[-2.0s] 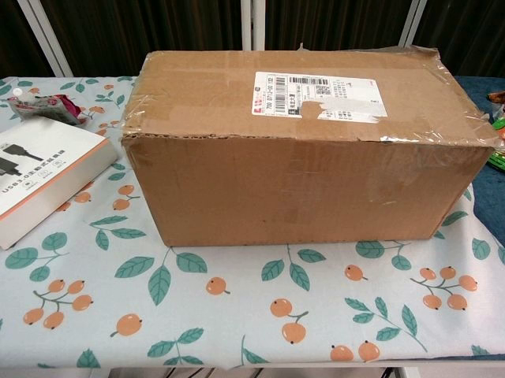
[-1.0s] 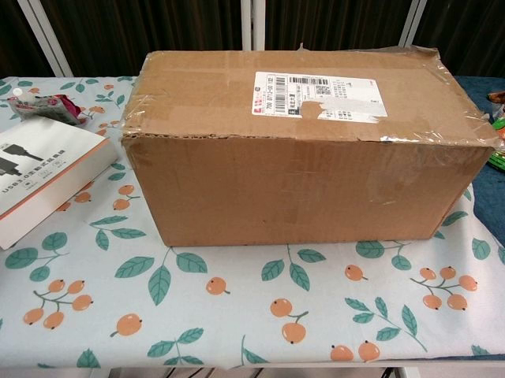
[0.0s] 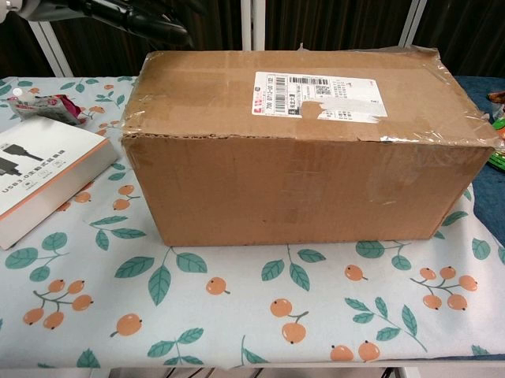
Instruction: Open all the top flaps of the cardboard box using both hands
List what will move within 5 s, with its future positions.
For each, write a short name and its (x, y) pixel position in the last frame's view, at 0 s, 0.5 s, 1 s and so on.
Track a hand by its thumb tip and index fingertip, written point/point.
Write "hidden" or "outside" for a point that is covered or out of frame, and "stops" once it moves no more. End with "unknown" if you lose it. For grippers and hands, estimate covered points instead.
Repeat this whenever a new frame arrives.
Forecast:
brown cardboard box: (306, 144) (306, 138) (306, 142) (306, 171) (306, 170) (306, 161) (306, 161) (306, 161) (306, 161) (306, 159) (305, 142)
left robot hand: (188, 40)/(204, 13) (196, 39)/(211, 17) outside (107, 39)/(118, 25) outside outside outside outside outside outside outside
right robot hand: outside outside outside outside outside outside (457, 97)/(430, 5) (396, 120)/(332, 26) (399, 131)/(329, 26) (389, 95)/(331, 4) (404, 2)/(355, 0)

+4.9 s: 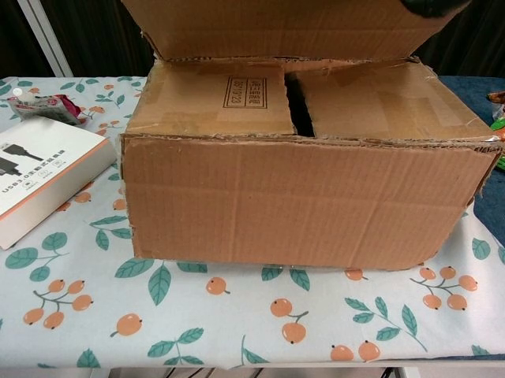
brown cardboard box: (305, 142) (305, 142) (305, 158) (305, 158) (305, 158) (305, 158) (291, 154) (279, 153) (274, 154) stops
right robot hand: (404, 2)/(355, 0) outside outside outside (327, 109)/(257, 10) (272, 106)/(211, 0) (215, 0)/(166, 0) (138, 3)/(97, 0) outside outside outside

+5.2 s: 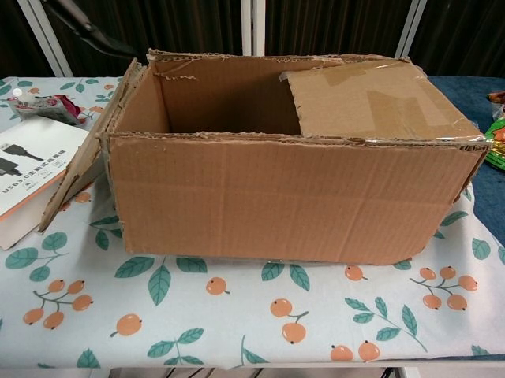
brown cardboard box: (276, 156) (276, 156) (276, 156) (277, 156) (281, 154) (287, 150) (290, 147) (290, 148) (290, 147) (289, 153) (289, 153)
left robot hand: (137, 55)/(170, 0) (226, 104)/(276, 5) (277, 125)/(346, 17) (303, 131)/(365, 25) (327, 99)/(386, 3) (359, 43)/(410, 0) outside outside outside outside outside

